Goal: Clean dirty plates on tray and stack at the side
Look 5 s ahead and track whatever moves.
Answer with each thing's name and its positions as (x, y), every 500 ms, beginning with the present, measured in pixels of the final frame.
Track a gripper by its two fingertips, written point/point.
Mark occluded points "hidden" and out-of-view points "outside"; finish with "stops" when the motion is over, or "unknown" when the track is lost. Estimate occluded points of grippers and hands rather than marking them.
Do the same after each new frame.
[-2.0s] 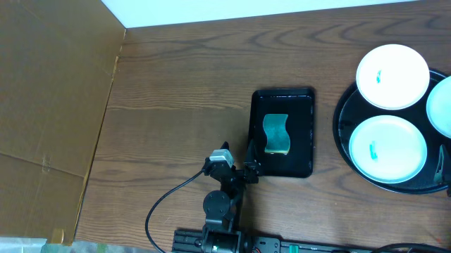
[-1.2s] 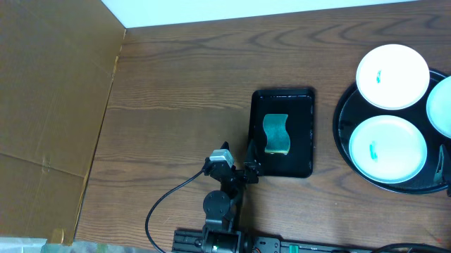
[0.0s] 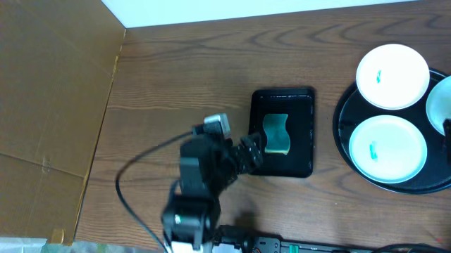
green sponge: (276, 134) (276, 134) (277, 134) (278, 135) (278, 134) (278, 136) (276, 141) (269, 136) (283, 128) (330, 133) (365, 138)
mint green plate: (388, 149) (388, 149) (388, 149) (388, 149) (388, 149) (388, 149) (388, 149) (388, 149) (382, 145) (378, 143) (376, 143)
left gripper: (231, 134)/(258, 135) (247, 132)/(273, 135) (261, 132)/(285, 135) (267, 134)/(288, 136) (264, 131)/(287, 133) (271, 134)/(285, 136) (271, 138)/(282, 141) (264, 134)/(276, 137) (277, 127)/(289, 130) (323, 130)/(334, 136) (358, 133)/(367, 142)
right gripper: (445, 121)/(450, 118) (427, 137)/(444, 120) (413, 152)/(440, 121) (415, 156)/(445, 115) (415, 155)/(443, 112) (416, 155)/(443, 112) (420, 167)/(442, 126) (412, 154)/(416, 136) (407, 152)/(410, 140) (403, 150)/(405, 140) (400, 149)/(403, 139)

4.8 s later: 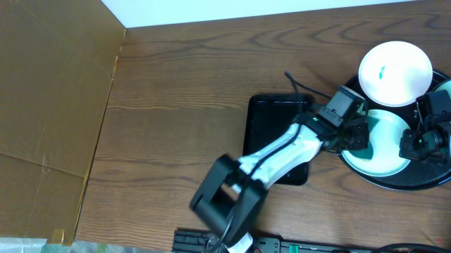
green sponge: (363, 138) (367, 138) (372, 138) (377, 141) (383, 144) (381, 146) (358, 143) (359, 142) (369, 144) (349, 141) (334, 127)
round black tray: (403, 127) (403, 127) (403, 127) (400, 128) (397, 128) (393, 130) (394, 130) (391, 131) (388, 131) stops
white plate: (395, 74) (395, 74) (395, 74) (392, 75) (388, 76) (385, 77) (387, 77) (384, 78) (379, 79) stops
mint green plate: (376, 143) (376, 143) (376, 143) (374, 144) (372, 146) (370, 147) (367, 146) stops
left gripper: (356, 133)/(366, 141) (360, 133)/(370, 142) (365, 133)/(374, 143) (370, 136)/(379, 145) (375, 138)/(384, 148) (374, 141)/(382, 150) (353, 140)/(362, 148) (354, 139)/(364, 147) (364, 140)/(374, 149) (345, 138)/(355, 146) (330, 124)/(340, 132)

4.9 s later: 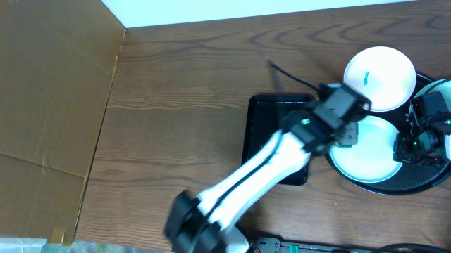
green sponge: (343, 126) (302, 129) (286, 128) (310, 124) (361, 135) (380, 139) (375, 145) (357, 142) (316, 135) (277, 143) (271, 150)
left gripper: (339, 124)/(349, 132) (298, 127)/(309, 133) (281, 126)/(292, 131) (305, 122)/(316, 127) (355, 131)/(365, 139) (374, 135)/(383, 144) (370, 141)/(379, 150) (352, 138)/(362, 146) (311, 132)/(322, 138) (269, 140)/(286, 144) (258, 144)/(283, 148)

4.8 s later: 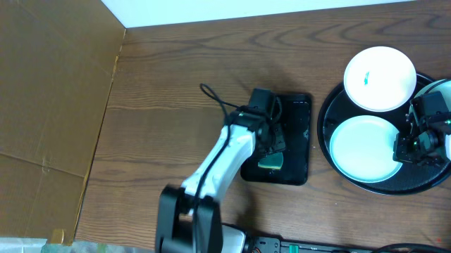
mint green plate: (366, 149) (362, 141) (358, 133) (327, 108) (285, 95) (271, 96) (273, 97) (275, 97) (276, 95) (279, 89) (281, 81)
right gripper: (394, 153)/(397, 143) (393, 144)/(395, 134) (392, 135)/(393, 125) (362, 114)/(363, 105) (319, 108)/(320, 99) (300, 110)/(303, 101) (297, 112)/(301, 104) (297, 112)/(301, 104) (298, 111)/(302, 103) (299, 108)/(303, 100) (300, 104)/(303, 96)

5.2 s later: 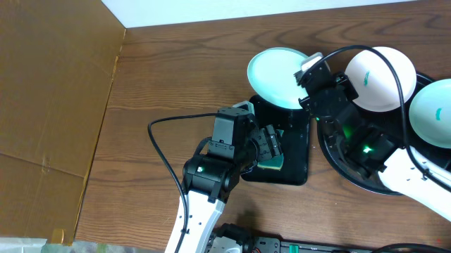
mint green plate: (283, 78) (284, 83) (301, 95) hidden hidden hidden hidden hidden hidden hidden hidden
mint green plate: (445, 113) (445, 113) (445, 113) (445, 113) (445, 113) (445, 113) (445, 113) (445, 113) (445, 113) (448, 115) (430, 130)
right gripper: (300, 103)/(304, 94) (297, 109)/(301, 100) (316, 115)/(319, 105) outside outside outside outside outside outside outside outside

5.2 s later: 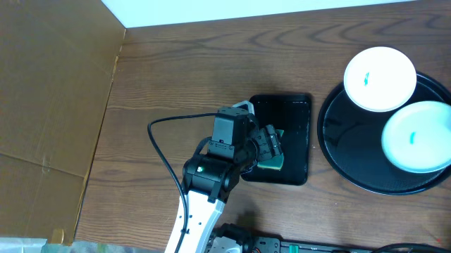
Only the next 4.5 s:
mint green plate: (421, 137) (388, 143) stops
left gripper: (252, 143)/(279, 148) (252, 143)/(279, 148) (254, 142)/(280, 147) (256, 143)/(283, 147) (257, 148)/(284, 151) (259, 150)/(282, 154) (260, 151)/(282, 154) (259, 152)/(283, 156) (260, 153)/(283, 156) (263, 153)/(280, 156)
right gripper: outside (421, 147)/(422, 136) (421, 140)/(427, 117) (422, 134)/(441, 95) stops

